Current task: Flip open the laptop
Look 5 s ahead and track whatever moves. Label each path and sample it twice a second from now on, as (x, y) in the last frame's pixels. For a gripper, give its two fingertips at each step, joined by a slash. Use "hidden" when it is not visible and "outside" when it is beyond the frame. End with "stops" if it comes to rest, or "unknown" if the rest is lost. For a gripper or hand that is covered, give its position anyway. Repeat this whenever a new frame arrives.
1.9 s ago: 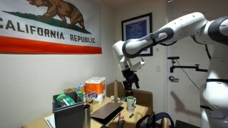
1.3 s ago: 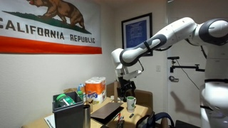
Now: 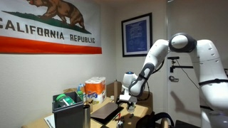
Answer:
gripper: (128, 108)/(118, 107) (129, 110)/(120, 109) (123, 112)/(114, 109) (119, 116)/(110, 112) (115, 114)/(107, 110) (111, 112)/(104, 107) (112, 111)/(104, 106) (115, 115)/(107, 110) (113, 119)/(105, 114) (106, 117)/(99, 112) (105, 117)/(97, 112)

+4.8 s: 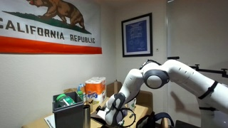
grey-brown laptop: (107, 112) (107, 112) (106, 111) (105, 110) (103, 110) (103, 108) (102, 108) (101, 108) (101, 107) stops
gripper: (105, 118)/(98, 113) (103, 116)/(96, 111) (101, 109)/(94, 104) (99, 103)/(92, 98) (96, 97)/(90, 92) (95, 94)/(90, 88) (94, 95)/(88, 90) (94, 95)/(87, 91) (96, 94)/(89, 90) stops

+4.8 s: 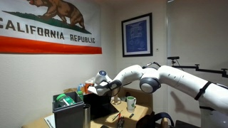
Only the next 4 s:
gripper: (96, 93)/(89, 90) (96, 94)/(89, 91) (97, 95)/(90, 92) (96, 93)/(88, 90) (98, 91)/(91, 88) (106, 90)/(97, 88) (112, 91)/(103, 89) (115, 93)/(106, 92) (115, 94)/(107, 93)

